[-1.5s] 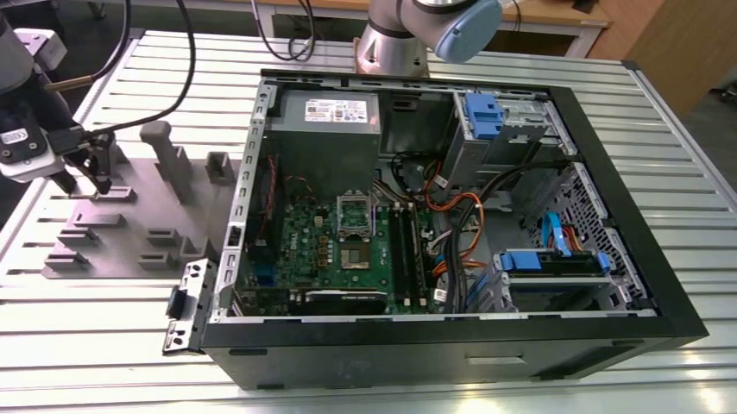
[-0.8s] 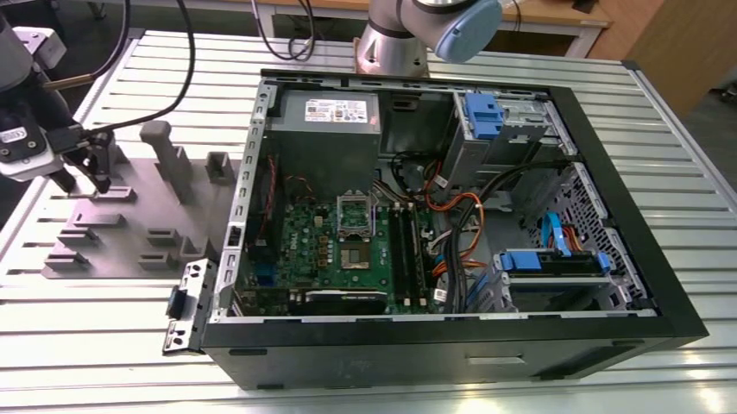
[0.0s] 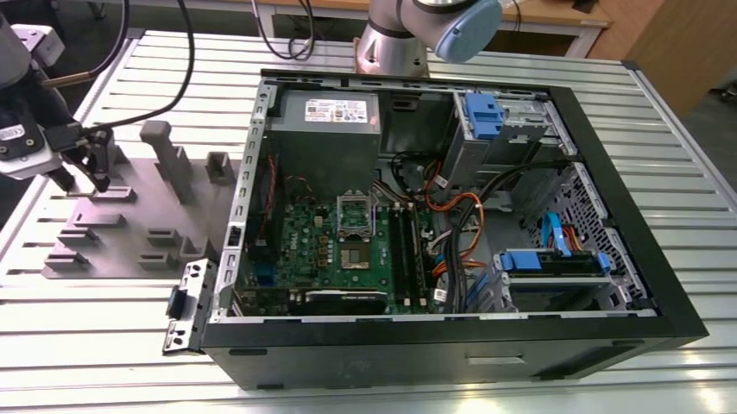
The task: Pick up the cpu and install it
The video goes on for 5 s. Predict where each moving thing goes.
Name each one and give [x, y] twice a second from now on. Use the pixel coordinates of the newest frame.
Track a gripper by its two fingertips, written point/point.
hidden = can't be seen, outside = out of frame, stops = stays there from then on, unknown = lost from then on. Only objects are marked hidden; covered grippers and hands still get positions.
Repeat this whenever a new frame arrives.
silver square CPU: [83, 185] [82, 185] [82, 184] [81, 183] [80, 183] [79, 182] [78, 181] [75, 176] [71, 171] stops
gripper: [109, 194]/[80, 194] [109, 194]/[79, 194] [109, 193]/[79, 193] [108, 193]/[78, 193] [107, 192]/[77, 192] [106, 191]/[76, 190] [105, 189]/[75, 189] [105, 189]/[75, 189] [100, 183]/[69, 183] [97, 179]/[65, 178] [96, 177]/[64, 177]

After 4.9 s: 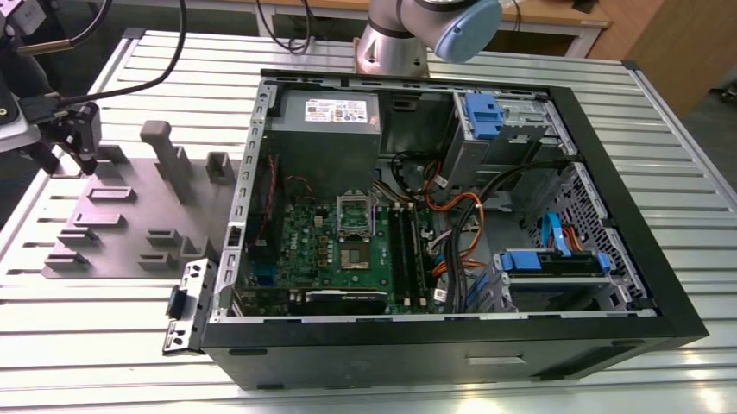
silver square CPU: [68, 168] [67, 166] [65, 164] [64, 162] [62, 160] [60, 159] [58, 157] stops
gripper: [96, 177]/[64, 177] [93, 174]/[61, 174] [93, 174]/[61, 173] [92, 173]/[60, 173] [89, 169]/[56, 168] [88, 167]/[55, 167] [87, 167]/[54, 166] stops

